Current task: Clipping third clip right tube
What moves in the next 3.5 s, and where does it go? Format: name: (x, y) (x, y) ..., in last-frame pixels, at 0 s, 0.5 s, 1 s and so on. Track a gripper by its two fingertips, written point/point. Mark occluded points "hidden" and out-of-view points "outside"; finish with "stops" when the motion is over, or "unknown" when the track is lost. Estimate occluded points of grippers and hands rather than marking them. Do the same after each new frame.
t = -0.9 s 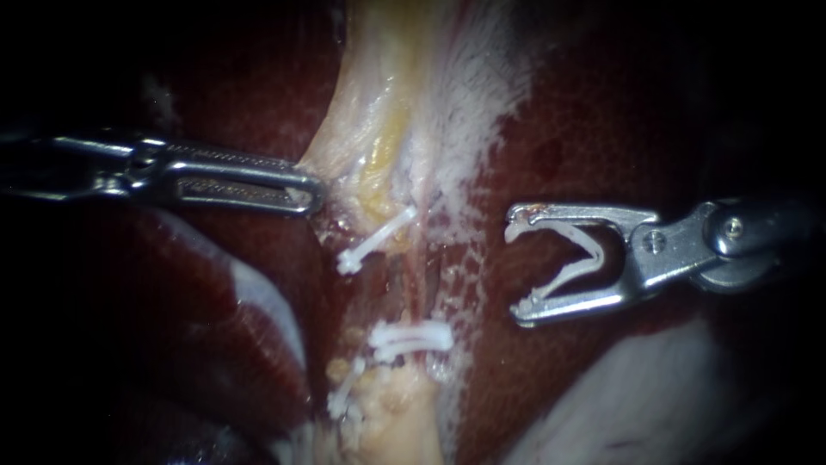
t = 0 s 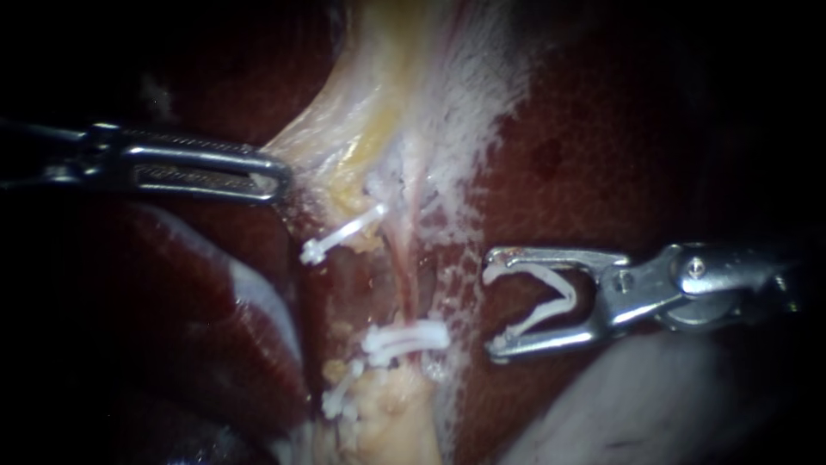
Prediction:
white surgical clip: (533, 304) (494, 308) (456, 312) (428, 318) (417, 324) (406, 329) (401, 325) (399, 319)
pale yellowish gallbladder tissue: (361, 120) (354, 128) (347, 135) stops
left gripper: (289, 174)/(285, 192) (282, 194)/(278, 213) (275, 214)/(271, 234) (271, 226)/(267, 246) stops
right gripper: (488, 257)/(492, 354) (455, 264)/(451, 356) (421, 270)/(410, 359) (396, 277)/(383, 363) (382, 285)/(374, 370) (368, 293)/(366, 377) (363, 296)/(357, 355) (361, 297)/(350, 331)

